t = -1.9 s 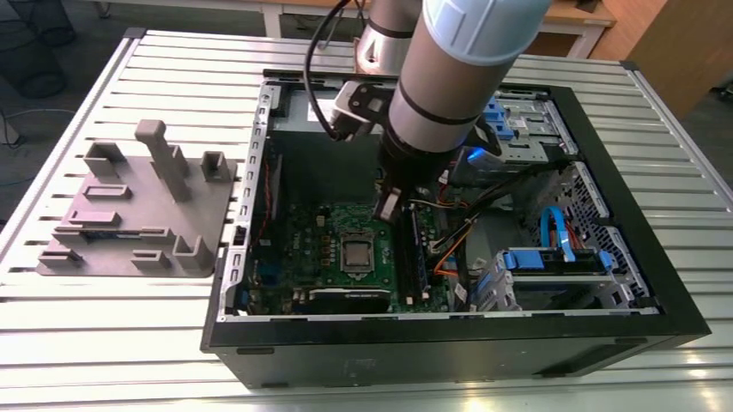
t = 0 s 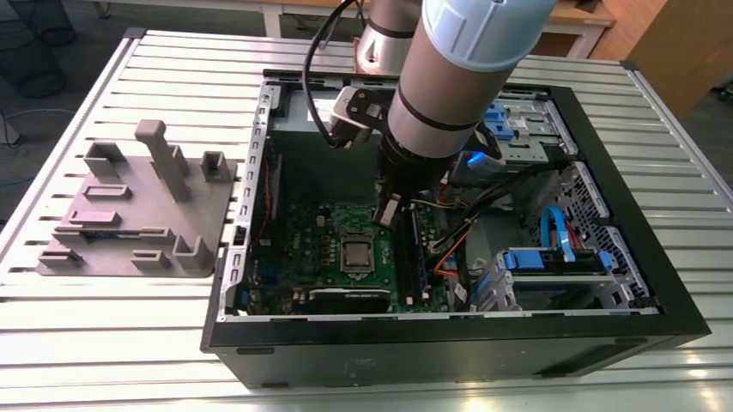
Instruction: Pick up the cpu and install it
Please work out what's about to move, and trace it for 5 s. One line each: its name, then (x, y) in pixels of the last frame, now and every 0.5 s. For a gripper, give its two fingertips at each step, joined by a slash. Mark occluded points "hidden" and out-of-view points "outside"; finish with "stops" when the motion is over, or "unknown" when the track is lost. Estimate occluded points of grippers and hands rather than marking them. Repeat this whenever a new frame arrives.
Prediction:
gripper: (388, 218)/(388, 218) (388, 220)/(388, 220) (387, 221)/(387, 221) (386, 223)/(386, 223) (386, 226)/(386, 226) (385, 230)/(385, 230) (385, 232)/(385, 232) (384, 234)/(384, 234) (383, 236)/(383, 236) (383, 240)/(383, 240) (384, 243)/(383, 244)

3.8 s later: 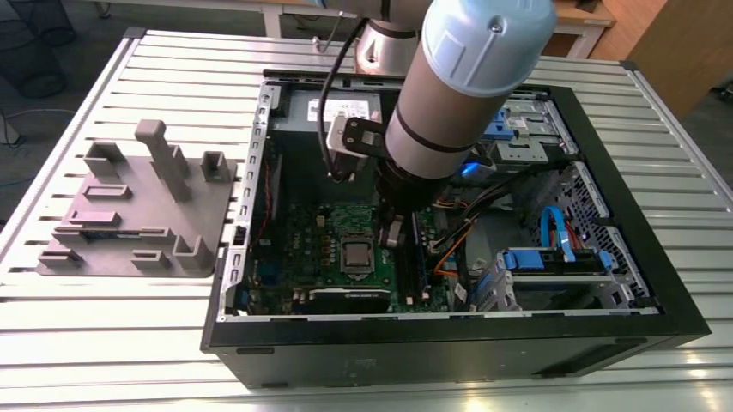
gripper: (384, 235)/(383, 235) (383, 238)/(383, 238) (384, 242)/(383, 242) (384, 245)/(383, 245) (383, 248)/(383, 248) (384, 251)/(384, 251) (384, 253)/(384, 253) (384, 256)/(384, 256) (384, 258)/(384, 258) stops

